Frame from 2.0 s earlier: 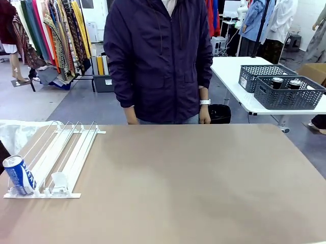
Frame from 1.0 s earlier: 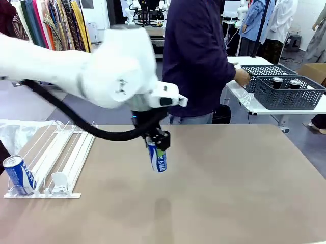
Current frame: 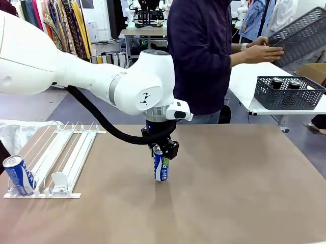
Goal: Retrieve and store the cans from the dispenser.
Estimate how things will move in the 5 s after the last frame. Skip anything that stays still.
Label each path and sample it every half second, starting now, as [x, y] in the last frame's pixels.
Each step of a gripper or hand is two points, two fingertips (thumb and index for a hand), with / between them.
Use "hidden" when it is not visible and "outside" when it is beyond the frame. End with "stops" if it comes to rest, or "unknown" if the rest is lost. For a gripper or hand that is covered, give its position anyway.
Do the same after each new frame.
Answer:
blue Pocari Sweat can: [161, 163] [161, 166] [162, 166] [162, 166] [162, 166] [162, 166] [162, 166] [162, 166] [174, 159] [234, 125] [256, 130]
dark gray plastic basket: [298, 39] [268, 122] [265, 143] [270, 151] stops
hand on the left: [269, 46]/[283, 48] [229, 96]/[229, 108] [229, 109]/[228, 124] [227, 112]/[226, 128] [144, 125]/[140, 132] [135, 128]/[132, 134] [149, 123]/[147, 130] [166, 121]/[165, 130] [184, 153]/[175, 158] [242, 109]/[237, 114] [266, 112]/[262, 119]
hand on the right: [266, 43]/[270, 41] [257, 96]/[263, 94] [263, 113]/[268, 110] [267, 113]/[275, 113] [206, 124]/[210, 127] [185, 125]/[189, 130] [198, 126]/[203, 132] [201, 125]/[205, 130] [207, 123]/[211, 127] [215, 123]/[219, 128] [220, 123]/[223, 127]
robot's left gripper: [166, 163]/[156, 156] [169, 162]/[154, 152] [164, 141]/[146, 131] [55, 96]/[43, 107] outside outside outside outside outside outside [24, 158]/outside

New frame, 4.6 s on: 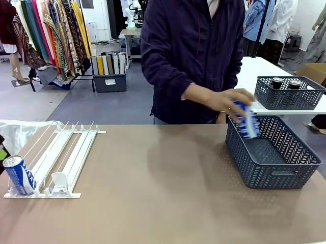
blue Pocari Sweat can: [246, 118] [259, 133] [266, 141] stops
hand on the left: [253, 100]/[250, 105] [269, 114]/[265, 123] [235, 118]/[232, 126] [162, 120]/[159, 126] [136, 126]/[133, 132] [133, 126]/[130, 133] [135, 126]/[132, 133] [138, 126]/[136, 133] [142, 126]/[139, 133] [150, 126]/[147, 133] [158, 126]/[155, 133]
hand on the right: [216, 124]/[221, 128] [220, 123]/[224, 127] [216, 124]/[220, 129] [200, 126]/[204, 131] [192, 126]/[196, 131] [193, 125]/[197, 130] [195, 124]/[200, 129] [198, 124]/[203, 128] [202, 124]/[206, 129] [207, 126]/[211, 131] [216, 126]/[220, 131]
robot's left gripper: [2, 158]/outside [27, 159]/[1, 159] [28, 172]/[1, 172] [26, 175]/[1, 175] [23, 173]/[9, 173] [16, 172]/[16, 172] [15, 168]/[14, 168] [19, 170]/[8, 170] [24, 168]/outside [29, 171]/[2, 171] [31, 171]/[4, 171]

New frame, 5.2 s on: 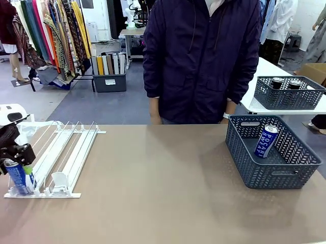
blue Pocari Sweat can: [20, 176] [22, 176] [17, 165] [13, 147] [9, 129] [73, 131] [145, 150] [164, 162] [164, 165] stops
hand on the left: [162, 126]/[159, 133] [154, 125]/[151, 132] [151, 126]/[148, 133] [150, 125]/[147, 132] [149, 125]/[146, 132] [148, 125]/[145, 132] [147, 125]/[144, 132] [147, 125]/[144, 132] [152, 123]/[149, 130] [163, 118]/[162, 125] [172, 133]/[160, 142]
hand on the right: [220, 126]/[224, 131] [212, 126]/[215, 132] [208, 126]/[211, 132] stops
robot's left gripper: [29, 172]/[7, 172] [27, 172]/[11, 172] [22, 164]/[5, 164] outside outside [74, 118]/[60, 117] [160, 154]/[149, 148] [166, 166]/[156, 158] [168, 167]/[156, 157] [164, 135]/[144, 126] [56, 78]/[47, 92]

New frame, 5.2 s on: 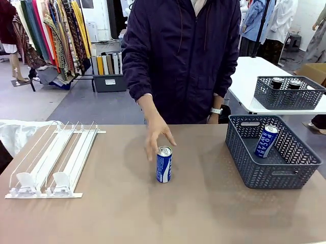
blue Pocari Sweat can: [266, 141] [266, 141] [266, 141] [266, 141] [266, 141] [266, 141] [266, 141] [266, 141] [270, 121] [273, 87] [267, 75]
blue Pocari Sweat can: [164, 165] [182, 157] [210, 153] [239, 150] [256, 147] [256, 147] [256, 147] [256, 147] [263, 127] [272, 91] [271, 79]
dark gray plastic basket: [270, 151] [270, 151] [270, 151] [270, 151] [270, 151] [270, 151] [270, 151] [271, 151] [273, 129] [273, 92] [270, 78]
hand on the left: [176, 145]/[156, 155] [186, 141]/[183, 158] [190, 128]/[187, 140] [194, 116]/[190, 123] [159, 116]/[155, 121] [135, 126]/[132, 132] [159, 119]/[159, 124] [209, 116]/[210, 127] [240, 107]/[240, 121] [253, 83]/[254, 91] [261, 72]/[264, 78]
hand on the right: [207, 125]/[211, 130] [209, 124]/[213, 128] [208, 124]/[212, 128] [206, 124]/[211, 128] [199, 125]/[203, 129] [192, 124]/[197, 129] [220, 121]/[226, 123] [262, 115]/[272, 116] [264, 103]/[272, 100] [254, 71]/[260, 68] [247, 63]/[253, 63]

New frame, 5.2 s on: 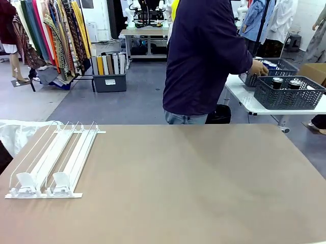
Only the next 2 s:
hand on the left: [265, 68]/[268, 73] [249, 72]/[249, 76] [176, 109]/[174, 116] [143, 125]/[139, 132] [135, 126]/[132, 133]
hand on the right: [244, 60]/[250, 62] [242, 64]/[239, 67] [228, 105]/[230, 107] [197, 123]/[201, 127] [192, 125]/[196, 130]

